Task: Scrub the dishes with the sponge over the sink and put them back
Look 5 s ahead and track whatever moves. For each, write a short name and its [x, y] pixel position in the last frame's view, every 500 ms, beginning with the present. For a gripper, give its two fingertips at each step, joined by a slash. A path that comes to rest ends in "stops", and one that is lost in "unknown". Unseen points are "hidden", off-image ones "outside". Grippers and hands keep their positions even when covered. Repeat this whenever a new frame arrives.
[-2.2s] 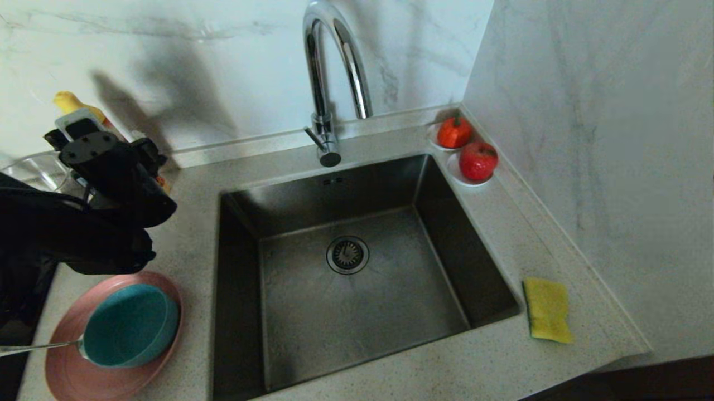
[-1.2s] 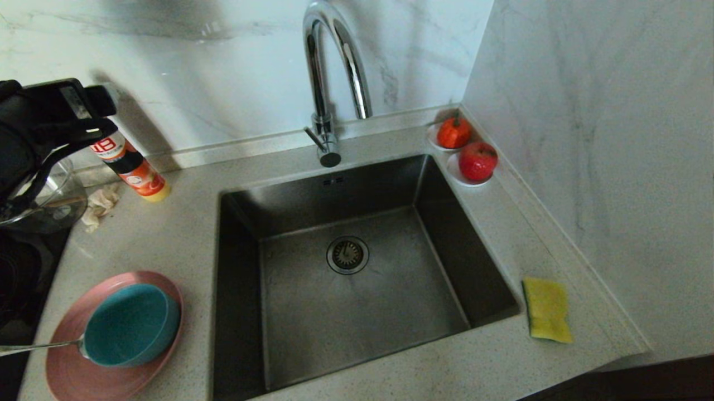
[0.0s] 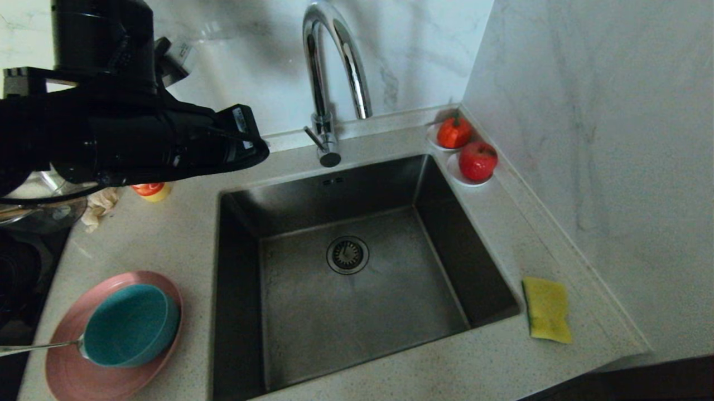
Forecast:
robot's left gripper: [263, 148]/[264, 148] [297, 138]/[298, 138] [299, 125]/[300, 125] [307, 121]/[307, 121] [309, 116]/[310, 116] [311, 121]/[312, 120] [310, 125]/[310, 125] [309, 122]/[310, 122] [311, 119]/[311, 118] [313, 126]/[314, 125] [315, 130]/[315, 129]

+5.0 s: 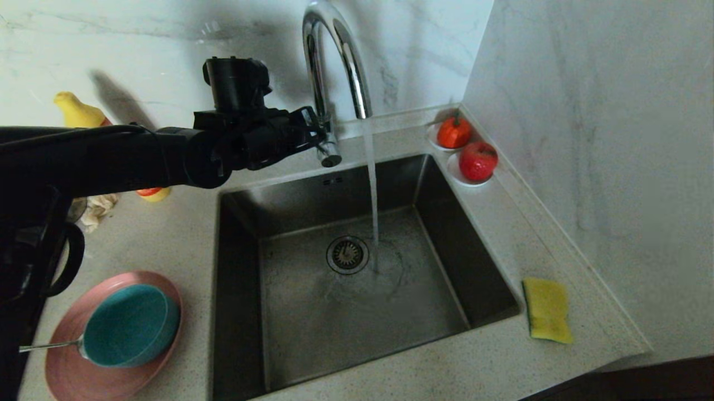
robot's left gripper: [315, 130]/[315, 129] [307, 135]/[308, 135] [265, 99]/[266, 98] [187, 86]/[187, 86] outside outside outside outside stops

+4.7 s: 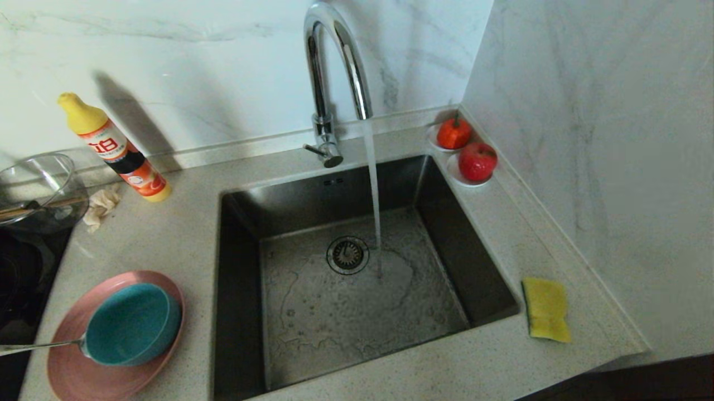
robot's right gripper: outside outside outside outside [702, 382]/[703, 381] [644, 354]/[645, 353] [604, 337]/[605, 336] [582, 325]/[587, 325] [546, 319]/[587, 329] [524, 315]/[579, 333] [520, 309]/[579, 330]

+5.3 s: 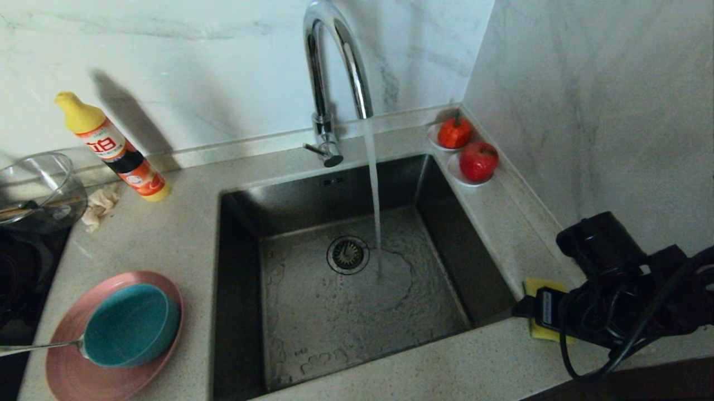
yellow sponge: [548, 310] [548, 310] [547, 309] [545, 308] [544, 306] [542, 303] [542, 302] [550, 301] [558, 301] [563, 300] [568, 313]
robot's right gripper: [519, 310]/[579, 333] [519, 314]/[580, 337] [518, 308]/[577, 330] [515, 305]/[573, 328] [517, 307]/[566, 327] [526, 311]/[552, 322] [530, 310]/[554, 320] [545, 309]/[546, 309] [554, 298]/[555, 299] [557, 297]/[558, 297] [574, 334]/[575, 334]

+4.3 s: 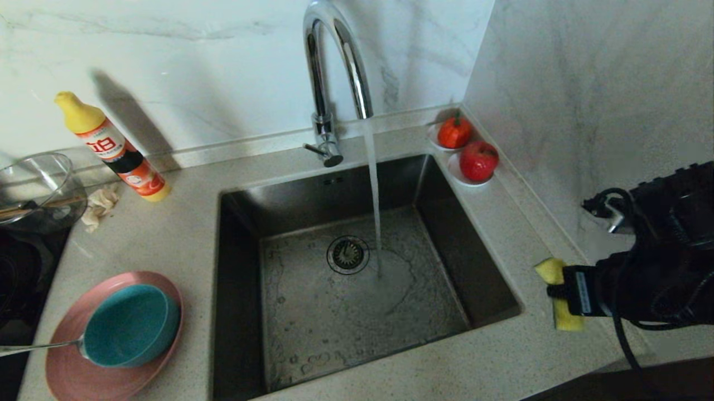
yellow sponge: [561, 295] [566, 309] [572, 323] [576, 335] [563, 327] [550, 313] [551, 307] [555, 306] stops
robot's right gripper: [555, 290]/[556, 290] [568, 328]/[569, 327] [584, 330]/[584, 330] [571, 329]/[572, 328] [557, 328]/[558, 328] [543, 309]/[555, 306] [529, 310]/[569, 302] [528, 309]/[579, 300] [529, 307]/[586, 299] [535, 319]/[594, 309] [542, 331]/[603, 321]

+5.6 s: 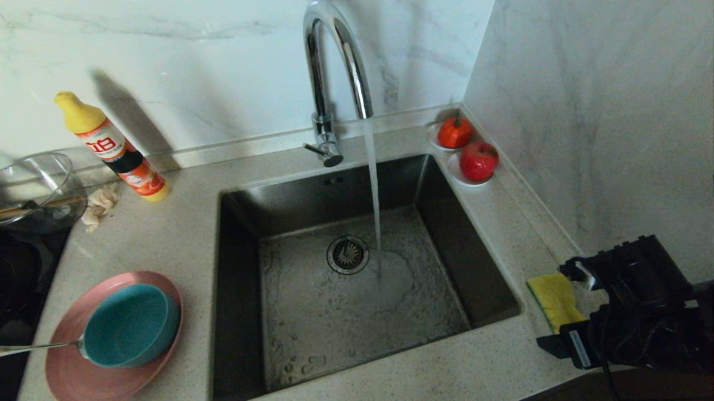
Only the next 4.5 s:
yellow sponge: [557, 305] [557, 305] [555, 305] [551, 303] [548, 301] [544, 300] [540, 298] stops
robot's right gripper: [543, 339]/[605, 331] [542, 342]/[605, 333] [541, 343]/[599, 334] [565, 341]/[575, 339] [569, 339]/[570, 339] [559, 335]/[582, 332] [545, 334]/[593, 331] [536, 319]/[595, 328] [521, 309]/[584, 336] [505, 304]/[565, 339]

